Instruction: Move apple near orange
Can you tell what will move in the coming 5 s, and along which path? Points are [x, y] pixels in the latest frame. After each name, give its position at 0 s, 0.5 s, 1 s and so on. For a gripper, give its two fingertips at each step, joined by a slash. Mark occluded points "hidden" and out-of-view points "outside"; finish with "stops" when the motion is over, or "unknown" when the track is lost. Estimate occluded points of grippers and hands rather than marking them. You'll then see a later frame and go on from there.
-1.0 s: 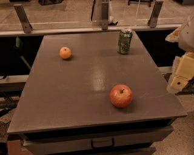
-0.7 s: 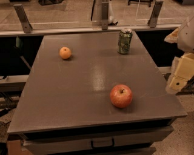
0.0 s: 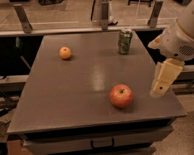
red apple: [121, 96] [121, 96] [121, 96] [121, 96] [121, 93] [121, 87] [126, 77] [119, 73] [103, 64] [88, 56] [84, 54]
robot gripper: [155, 95]/[149, 46] [144, 103]/[138, 55] [135, 113]/[130, 66] [128, 119]/[124, 78] [122, 110]/[121, 80] [120, 99]/[122, 76] [124, 89]/[126, 66] [117, 86]/[120, 63] [102, 76]/[105, 54] [86, 66]/[90, 48] [82, 63]/[85, 46]

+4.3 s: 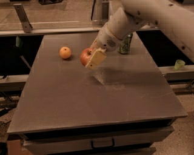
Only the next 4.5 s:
red apple: [89, 57] [85, 55] [81, 52] [78, 51] [78, 52] [78, 54] stops
robot gripper: [88, 68]/[91, 48] [83, 64]/[87, 46] [79, 61]/[82, 45] [76, 60]/[79, 44] [75, 61]/[79, 44] [75, 62]/[79, 45] [76, 63]/[82, 42] [81, 64]/[89, 37] [95, 64]/[102, 32] [112, 68]/[117, 28]

